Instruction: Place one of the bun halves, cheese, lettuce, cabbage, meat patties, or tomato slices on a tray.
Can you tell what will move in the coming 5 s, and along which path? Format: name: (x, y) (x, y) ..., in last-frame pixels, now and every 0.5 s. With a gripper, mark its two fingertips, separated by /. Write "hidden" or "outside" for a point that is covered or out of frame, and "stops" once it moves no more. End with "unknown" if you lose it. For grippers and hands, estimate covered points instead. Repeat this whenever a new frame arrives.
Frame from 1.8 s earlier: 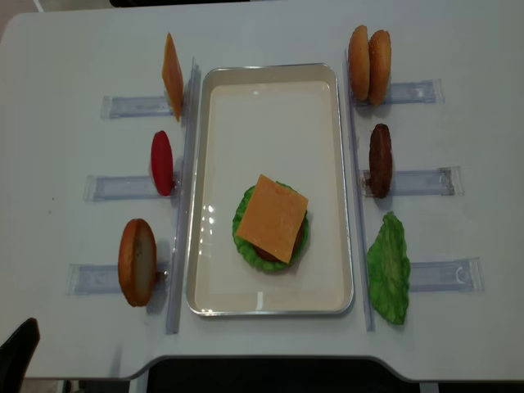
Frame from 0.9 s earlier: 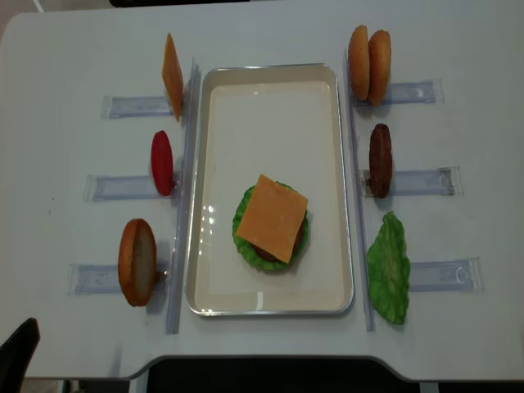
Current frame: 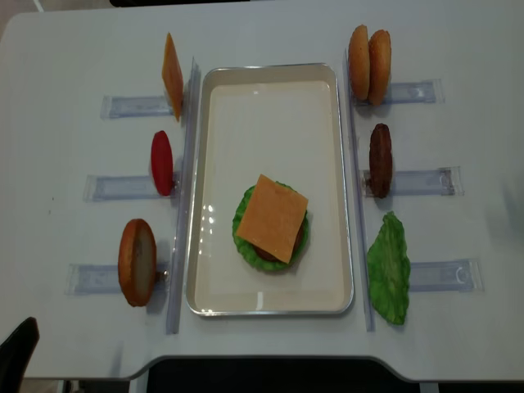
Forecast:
right gripper: outside outside outside outside outside outside (371, 2)/(399, 1) (361, 5)/(390, 3) (353, 20)/(384, 18) (349, 30)/(381, 28) (346, 36)/(378, 34)

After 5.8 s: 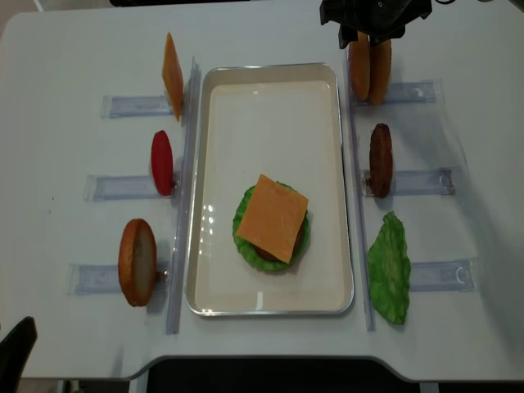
sesame top bun half: (359, 63) (359, 63) (361, 63) (359, 60) (355, 53) (340, 61) (321, 75) (256, 85) (238, 125) (237, 192) (250, 185)
right gripper: (342, 47)/(373, 45) (344, 55)/(375, 51) (350, 57)/(373, 52) (349, 52)/(372, 48) (345, 41)/(369, 39) (331, 46)/(355, 44) (311, 59)/(336, 56) (246, 70)/(272, 68) (232, 111)/(257, 110) (236, 175)/(257, 177) (253, 169)/(270, 173)

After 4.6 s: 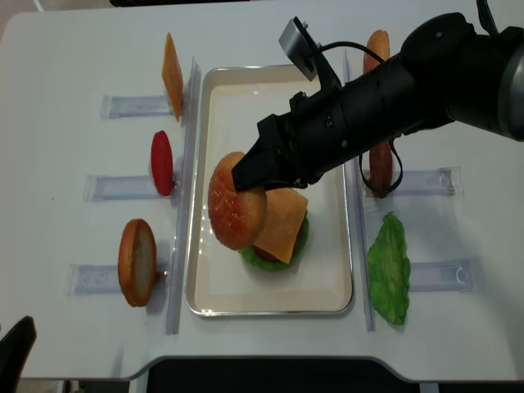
sesame top bun half: (237, 201) (251, 184) (259, 187) (262, 200) (265, 207) (265, 208) (268, 208) (273, 210) stops
right gripper: (237, 183)/(257, 186) (254, 168)/(272, 173) (263, 173)/(279, 177) (265, 185)/(282, 189) (268, 191)/(285, 195) (269, 192)/(285, 196) (267, 190)/(291, 196) (270, 186)/(304, 194) (280, 175)/(310, 182) (312, 157)/(341, 160) (377, 147)/(400, 148)

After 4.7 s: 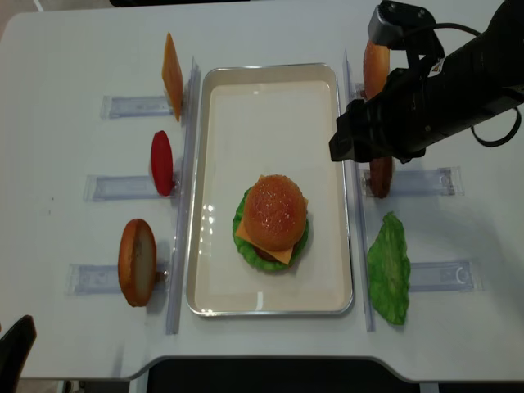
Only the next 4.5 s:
left gripper: (29, 316)/(0, 316) (28, 316)/(0, 316) (28, 316)/(0, 316) (25, 316)/(0, 316) (17, 314)/(0, 314) (8, 313)/(0, 313) stops
right gripper: (333, 154)/(359, 156) (412, 141)/(433, 142) (479, 130)/(496, 134) (488, 123)/(493, 152) outside outside outside outside outside outside

